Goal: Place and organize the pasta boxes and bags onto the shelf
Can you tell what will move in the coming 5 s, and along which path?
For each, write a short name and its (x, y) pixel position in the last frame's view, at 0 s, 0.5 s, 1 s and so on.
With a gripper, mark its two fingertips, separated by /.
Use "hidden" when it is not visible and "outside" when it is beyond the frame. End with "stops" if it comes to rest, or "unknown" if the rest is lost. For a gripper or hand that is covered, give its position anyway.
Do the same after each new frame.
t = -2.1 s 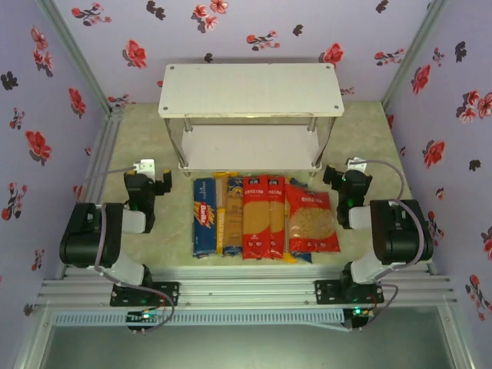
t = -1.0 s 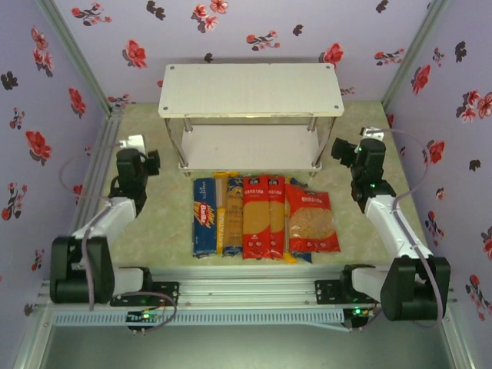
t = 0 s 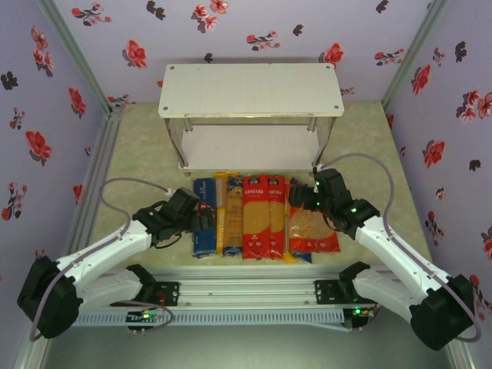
blue Barilla pasta box: (204, 217) (204, 217) (204, 217) (200, 216) (197, 216) (197, 212) (200, 203) (202, 195) (199, 168) (206, 148) (207, 141)
robot's left gripper: (180, 222)/(207, 217) (186, 226)/(213, 223) (190, 226)/(217, 223) (188, 226)/(214, 222) (180, 226)/(207, 222) (189, 225)/(200, 224) (195, 225)/(201, 225) (202, 208)/(209, 208) (200, 170)/(207, 170) (204, 158)/(210, 157) (205, 153)/(211, 153)
robot's right gripper: (294, 192)/(318, 195) (290, 188)/(314, 190) (290, 188)/(314, 190) (290, 188)/(314, 190) (290, 188)/(314, 190) (290, 189)/(314, 191) (290, 189)/(314, 191) (289, 188)/(314, 190) (286, 182)/(311, 184) (283, 179)/(308, 180) (283, 179)/(307, 180)

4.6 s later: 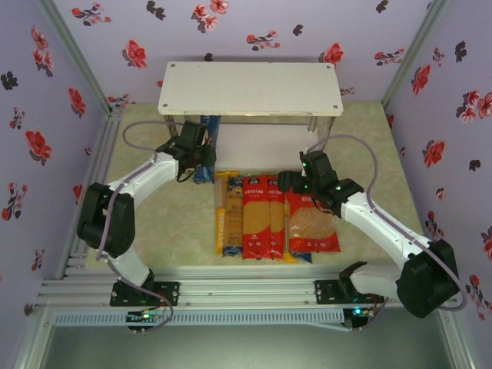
robot's left gripper: (204, 156)/(211, 155) (204, 153)/(212, 152) (199, 152)/(219, 151) (203, 144)/(225, 143) (219, 151)/(235, 152) (223, 171)/(244, 175) (217, 211)/(239, 215) (222, 219)/(243, 221) (225, 220)/(242, 222) (235, 218)/(236, 218) (229, 217)/(230, 217)
robot's right gripper: (283, 179)/(308, 180) (283, 179)/(307, 180) (283, 179)/(307, 180) (283, 179)/(307, 180) (283, 178)/(308, 179) (286, 181)/(312, 182) (288, 185)/(313, 187) stops

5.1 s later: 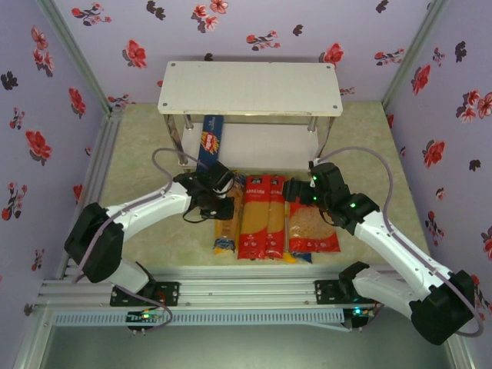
spaghetti bag with blue ends: (230, 212) (231, 187) (233, 163) (234, 153) (236, 146) stops
red spaghetti bag: (254, 217) (250, 216) (245, 215) stops
robot's left gripper: (228, 215)/(230, 215) (234, 203)/(235, 203) (231, 170)/(233, 169) (233, 156)/(235, 156) (234, 149)/(235, 149) (232, 147)/(236, 147) (227, 144)/(236, 144) (232, 142)/(243, 142) (238, 143)/(250, 144) (238, 141)/(251, 142) (234, 157)/(247, 159)

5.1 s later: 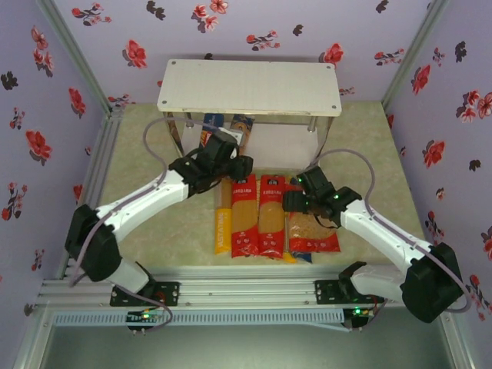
wide red macaroni bag: (312, 221) (318, 223) (326, 224) (332, 225) (332, 225) (332, 227) (337, 224) (341, 223) stops
robot's left gripper: (235, 160)/(248, 162) (241, 190)/(254, 193) (243, 192)/(256, 195) (230, 196)/(243, 198) (222, 194)/(235, 195) (216, 188)/(230, 190) (210, 191)/(225, 192) (199, 189)/(216, 189) (187, 192)/(205, 189) stops
robot's right gripper: (288, 201)/(311, 202) (291, 214)/(311, 215) (309, 217)/(329, 220) (318, 214)/(339, 219) (298, 218)/(316, 223) (298, 235)/(315, 245) (306, 229)/(324, 242) (306, 222)/(324, 233) (296, 232)/(315, 240) (293, 231)/(312, 239) (292, 233)/(310, 240)

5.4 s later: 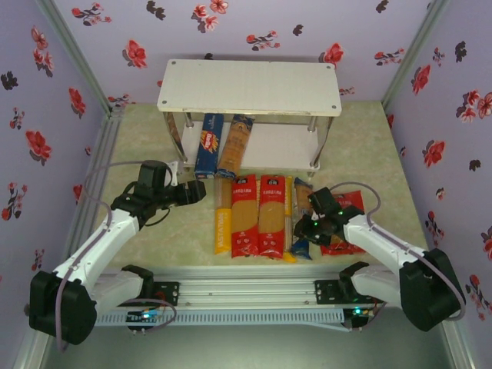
spaghetti bag with blue ends: (304, 218) (305, 214) (296, 199) (283, 179) (270, 158) (258, 141) (251, 139) (253, 139) (256, 139) stops
robot's right gripper: (297, 234)/(305, 237) (304, 222)/(311, 225) (294, 209)/(301, 210) (285, 192)/(293, 193) (265, 167)/(272, 167) (256, 155)/(263, 155) (249, 155)/(255, 155) (252, 154)/(258, 154) (257, 153)/(263, 154) (253, 155)/(263, 157) (244, 158)/(266, 160)

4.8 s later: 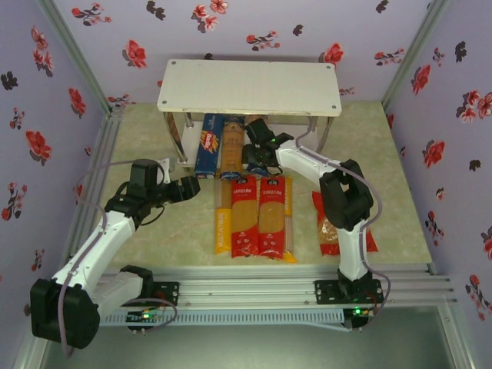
red spaghetti bag: (271, 216) (271, 216) (271, 216) (271, 216) (271, 216) (272, 216) (279, 217) (287, 216) (294, 216) (301, 211) (301, 201)
yellow spaghetti bag: (282, 219) (282, 219) (282, 219) (282, 219) (282, 219) (282, 219) (285, 219) (293, 220) stops
robot's left gripper: (180, 189)/(197, 184) (182, 189)/(198, 185) (206, 204)/(226, 206) (221, 210)/(243, 211) (216, 214)/(237, 214) (206, 212)/(227, 210) (207, 211)/(227, 208) (207, 210)/(227, 207) (206, 208)/(224, 205) (204, 207)/(222, 204) (203, 206)/(221, 203)
robot's right gripper: (248, 158)/(266, 160) (246, 158)/(269, 161) (279, 170)/(305, 173) (281, 197)/(304, 200) (262, 219)/(285, 220) (260, 221)/(282, 221) (277, 222)/(293, 223) (287, 224)/(295, 225) (292, 223)/(299, 224) (301, 218)/(307, 218) (298, 196)/(303, 196)

